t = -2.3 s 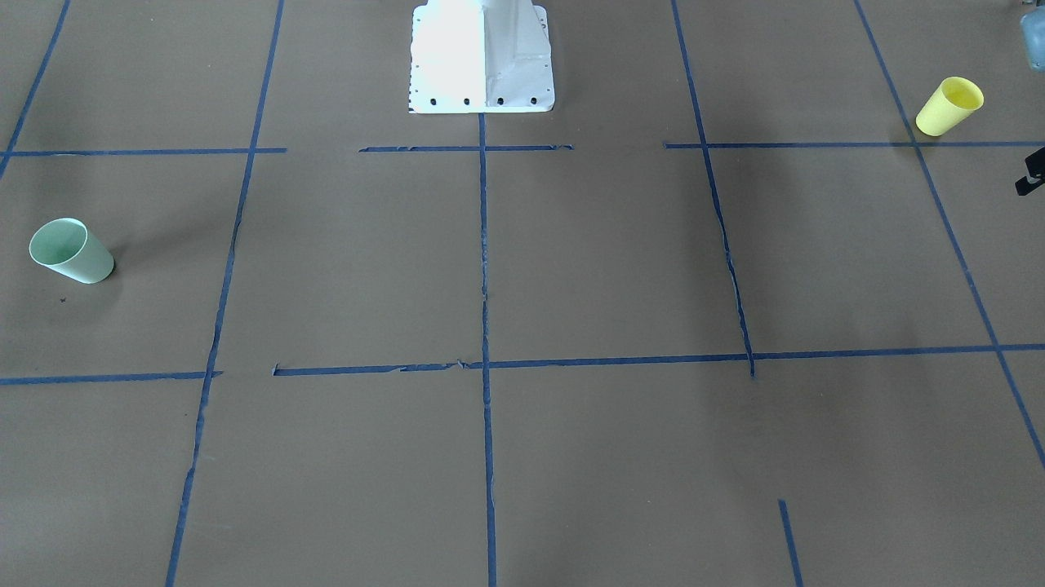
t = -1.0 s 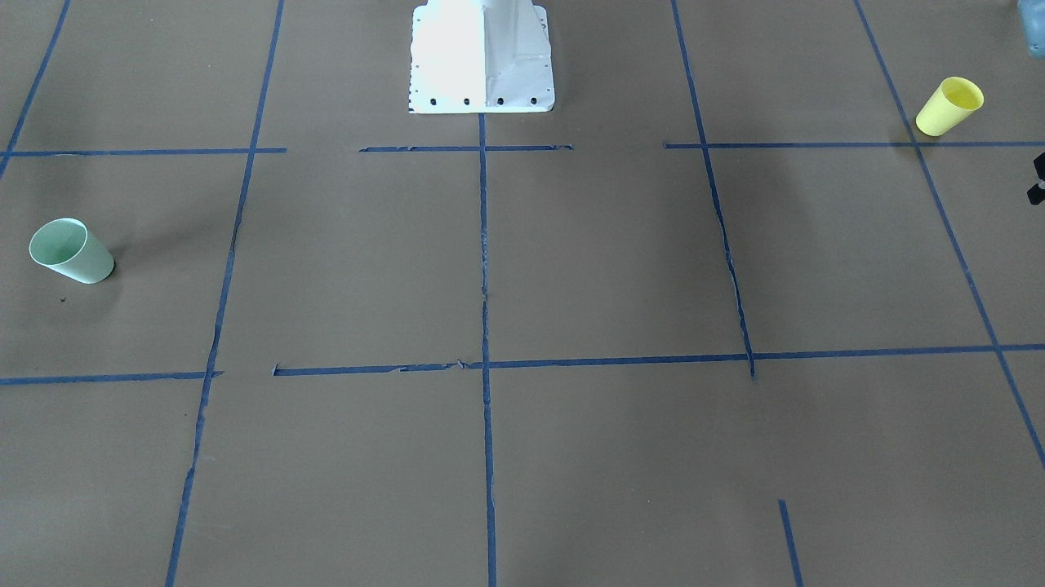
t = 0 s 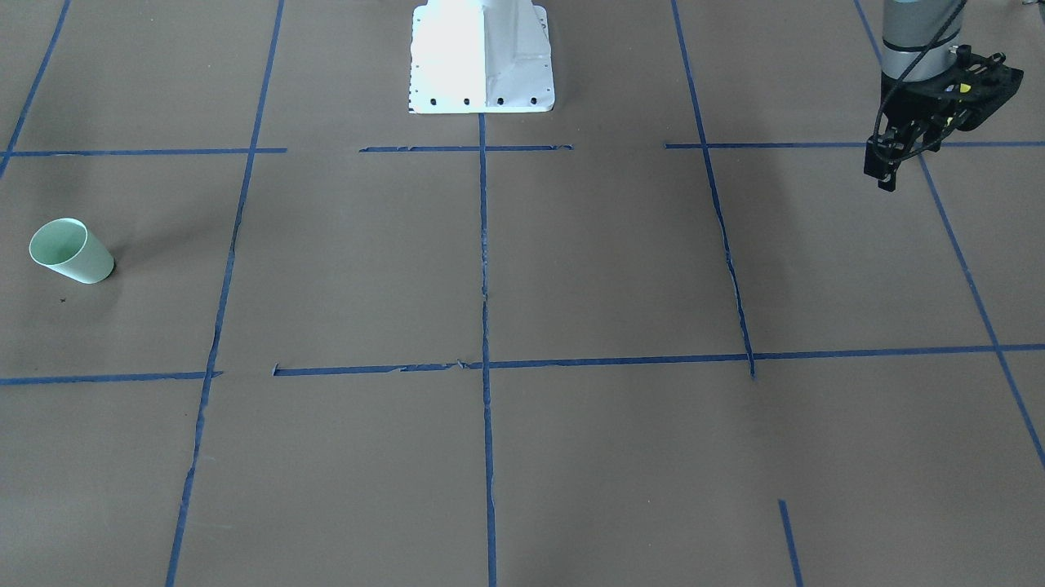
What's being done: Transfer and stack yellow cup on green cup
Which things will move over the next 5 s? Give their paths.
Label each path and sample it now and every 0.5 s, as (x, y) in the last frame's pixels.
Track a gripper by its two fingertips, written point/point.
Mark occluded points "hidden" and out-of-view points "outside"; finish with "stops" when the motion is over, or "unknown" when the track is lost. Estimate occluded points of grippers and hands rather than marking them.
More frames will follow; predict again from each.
yellow cup: (949, 106) (949, 106) (949, 106) (949, 106) (949, 106) (949, 106) (958, 103) (968, 99) (978, 96) hidden hidden
robot's left gripper: (930, 152)/(889, 188) (923, 108)/(912, 151) (915, 73)/(923, 111) (925, 73)/(937, 107) (930, 85)/(941, 119) (935, 92)/(945, 126) (943, 94)/(953, 128) (956, 98)/(964, 130) (984, 95)/(990, 122) (1039, 103)/(1043, 133) outside

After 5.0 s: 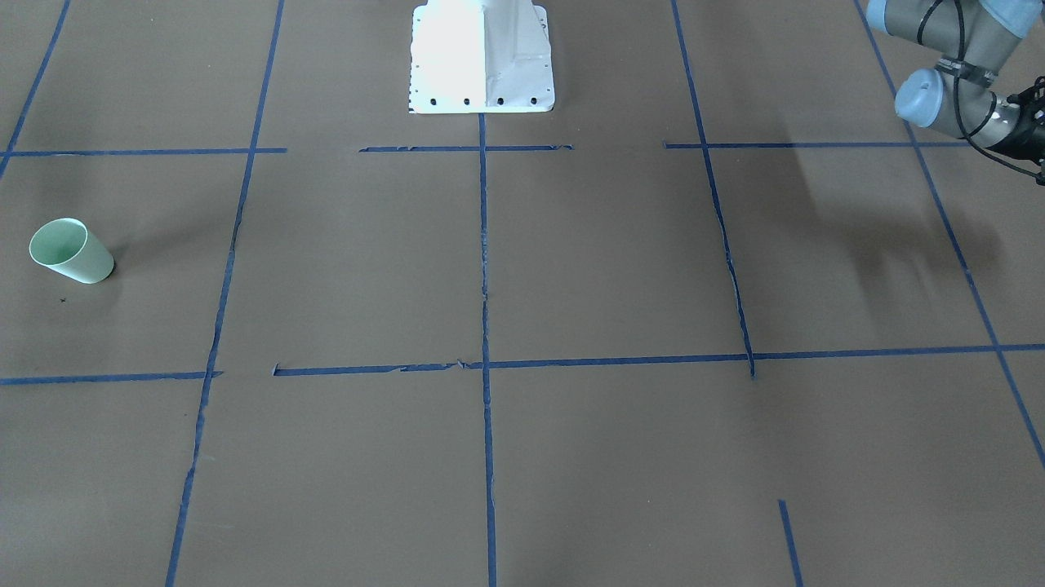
yellow cup: hidden hidden hidden (915, 362) (759, 343) (604, 324) (496, 307) (483, 295) stops
robot's left gripper: outside outside (1041, 355)/(1005, 375) (928, 405)/(866, 412) (723, 396)/(659, 394) (585, 377)/(521, 377) (525, 340)/(465, 342) (516, 329)/(458, 331) stops
robot's right gripper: outside outside outside outside outside outside (75, 267)/outside (221, 265)/(138, 272) (389, 275)/(299, 274) (465, 274)/(377, 274) (475, 281)/(394, 284)

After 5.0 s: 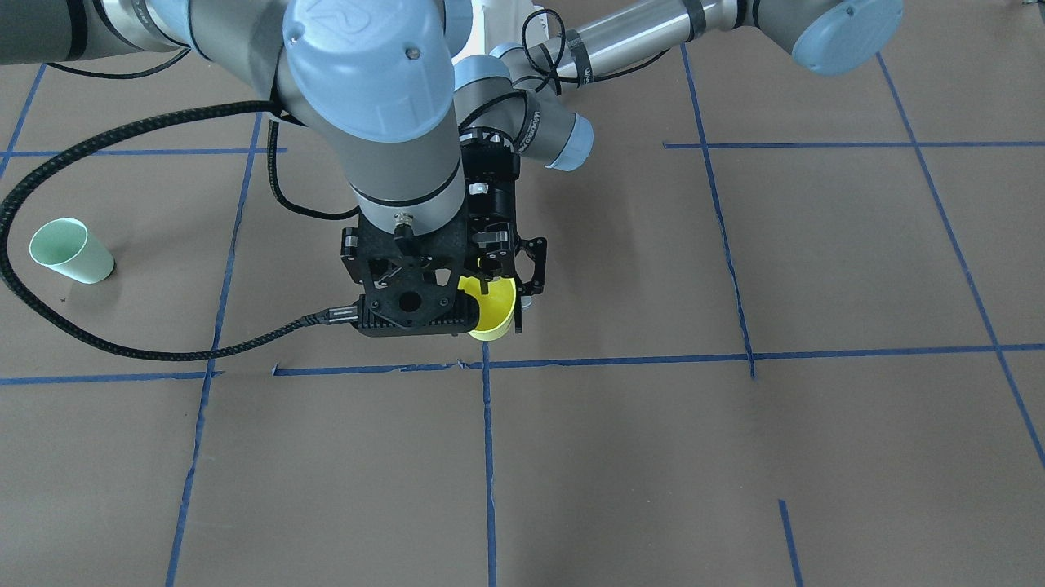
yellow cup: (483, 297) (483, 297) (483, 297) (483, 297) (483, 297) (489, 297) (499, 298) (508, 298) (448, 291) (353, 279) (259, 268)
robot's left gripper: (516, 330)/(459, 333) (515, 330)/(458, 332) (516, 330)/(459, 332) (516, 330)/(459, 332) (516, 330)/(459, 332) (516, 330)/(459, 332) (519, 327)/(456, 330) (535, 325)/(458, 329) (555, 327)/(481, 333) (600, 357)/(520, 357) (705, 427)/(624, 419)
robot's right gripper: (475, 281)/(394, 284) (475, 294)/(415, 299) (468, 296)/(427, 299) (462, 299)/(430, 301) (462, 300)/(432, 302) (460, 300)/(438, 301) (451, 299)/(449, 299) (461, 293)/(459, 293) (429, 293)/(427, 293) (358, 308)/(355, 308) (239, 279)/(237, 279)

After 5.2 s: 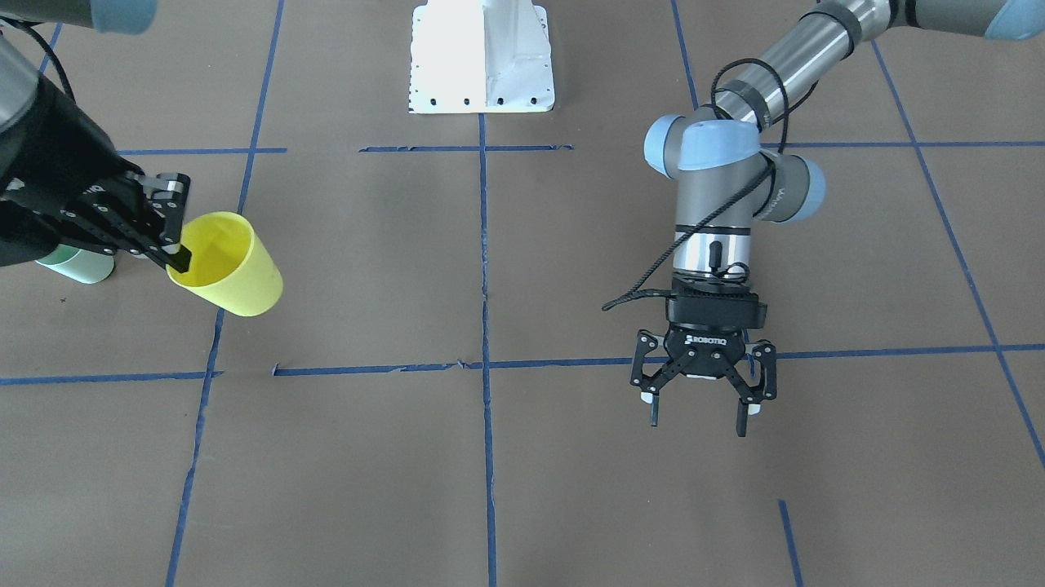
yellow cup: (227, 264) (128, 230) (78, 219) (52, 220) (47, 220) (41, 220) (52, 236) (59, 245) stops
robot's left gripper: (737, 431)/(657, 422) (793, 360)/(716, 353) (802, 280)/(728, 278) (796, 268)/(724, 268) (794, 265)/(722, 265) (793, 265)/(720, 265) (792, 265)/(720, 264) (786, 255)/(716, 252) (867, 239)/(796, 227) (1042, 193)/(969, 180) outside/(1033, 134)
robot's right gripper: (190, 262)/(188, 262) (80, 224)/(78, 225) (36, 229)/(35, 229) (21, 222)/(20, 223) (15, 220)/(13, 221) (10, 220)/(8, 220) (5, 222)/(3, 223) (18, 218)/outside outside outside outside

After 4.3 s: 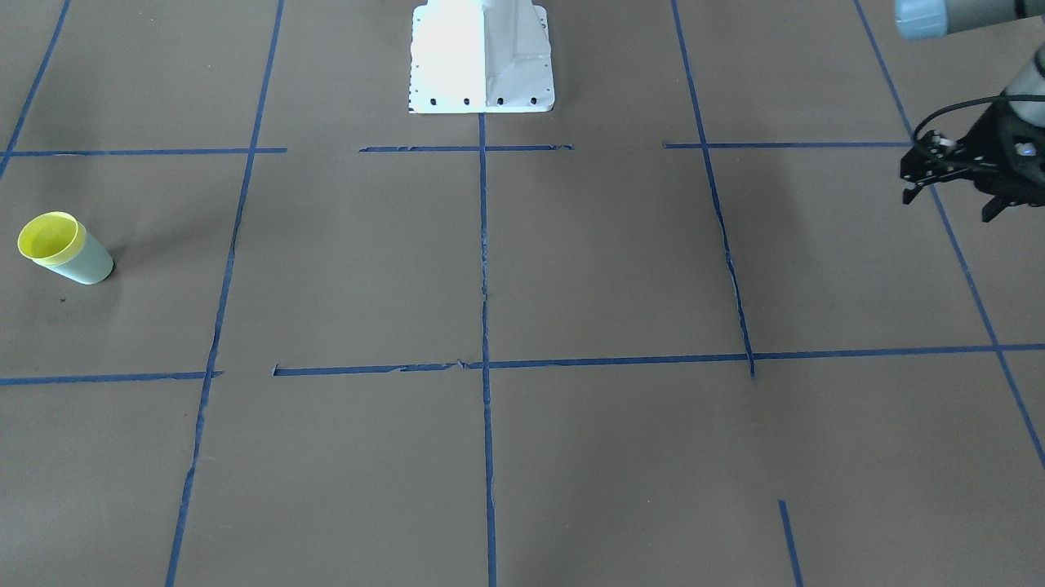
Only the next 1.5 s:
robot's left gripper: (983, 216)/(910, 200) outside/(1030, 143) outside/(1032, 130) outside/(1038, 132)

